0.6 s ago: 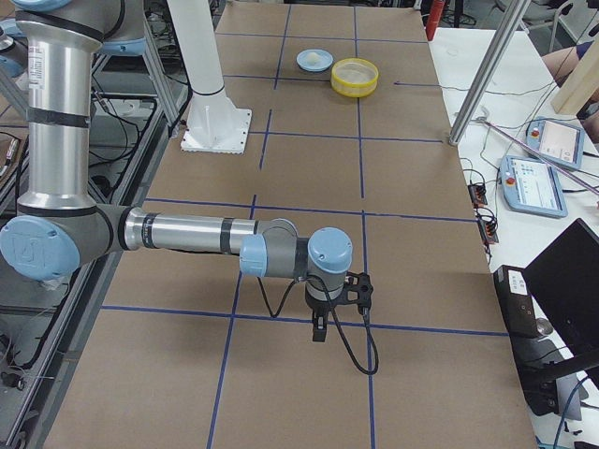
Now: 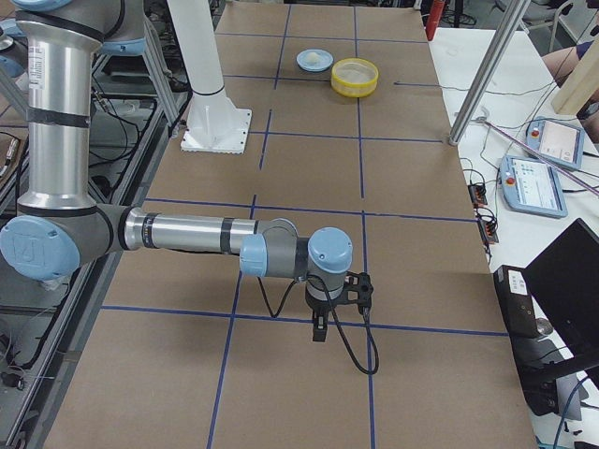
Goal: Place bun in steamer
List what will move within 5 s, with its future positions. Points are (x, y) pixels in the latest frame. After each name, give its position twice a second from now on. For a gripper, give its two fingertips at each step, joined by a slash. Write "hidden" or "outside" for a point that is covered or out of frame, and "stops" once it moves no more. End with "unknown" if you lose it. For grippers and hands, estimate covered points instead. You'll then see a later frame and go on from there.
white bun: (313, 58) (313, 58) (313, 58) (313, 58) (313, 58) (313, 58) (313, 58) (313, 58) (323, 53) (336, 47) (348, 65)
right gripper: outside outside (331, 26)/(331, 20) (325, 42)/(325, 35) (318, 56)/(319, 49) (316, 60)/(316, 53) (313, 64)/(314, 57) (313, 64)/(313, 59) (323, 58)/(323, 54) (337, 51)/(337, 47) (349, 69)/(349, 64)

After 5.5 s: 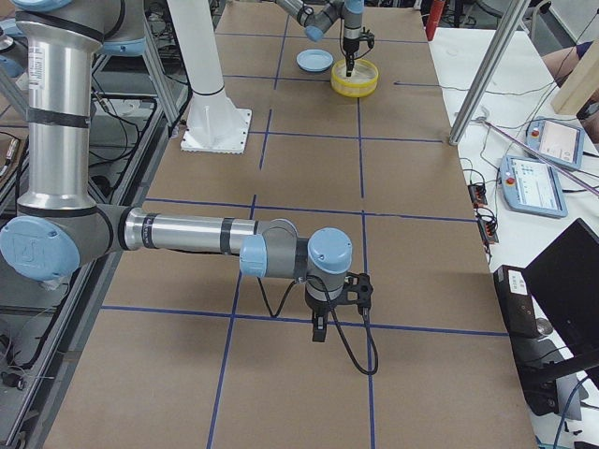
right gripper: (348, 77)/(349, 71) (349, 77)/(350, 71) (350, 78)/(350, 72) (351, 79)/(351, 72) (352, 66)/(353, 58) (354, 39)/(354, 32) (356, 12)/(356, 6) outside outside outside outside

